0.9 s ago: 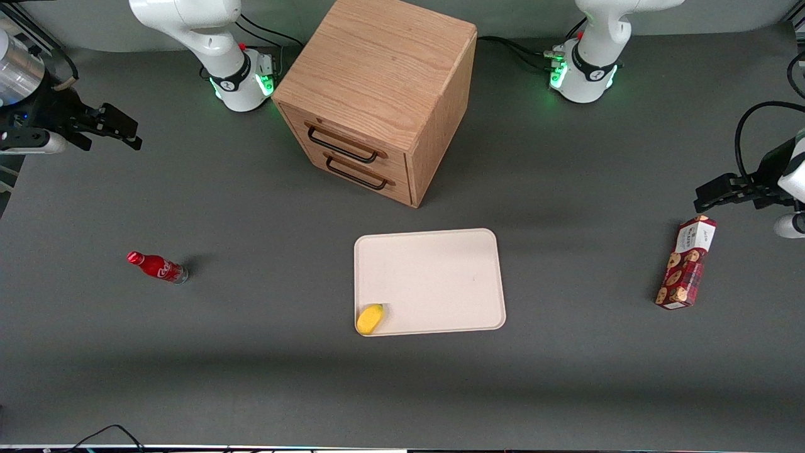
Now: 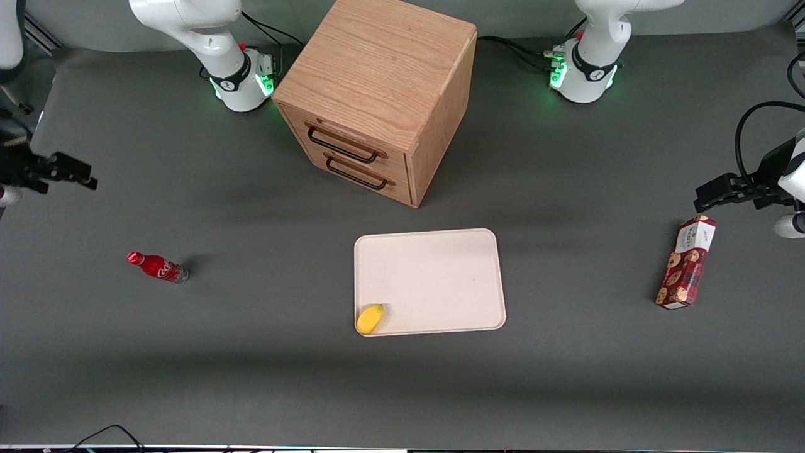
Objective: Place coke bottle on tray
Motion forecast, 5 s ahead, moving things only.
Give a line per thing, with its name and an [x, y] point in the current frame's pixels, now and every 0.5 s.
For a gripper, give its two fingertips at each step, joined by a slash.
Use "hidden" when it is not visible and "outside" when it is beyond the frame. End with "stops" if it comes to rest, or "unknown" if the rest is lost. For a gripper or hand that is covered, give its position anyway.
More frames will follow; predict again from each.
red coke bottle: [159, 267] [159, 267] [159, 267] [161, 267] [164, 267] [140, 261] [160, 234] [273, 252] [346, 264] [358, 267] [367, 269]
gripper: [51, 188]/[96, 185] [80, 251]/[120, 246] [112, 271]/[148, 267] [124, 266]/[151, 264] [140, 261]/[151, 261] [110, 255]/[123, 253] [129, 220]/[145, 219] [281, 222]/[295, 227] [348, 260]/[358, 267] [351, 258]/[369, 271] [269, 227]/[311, 242]

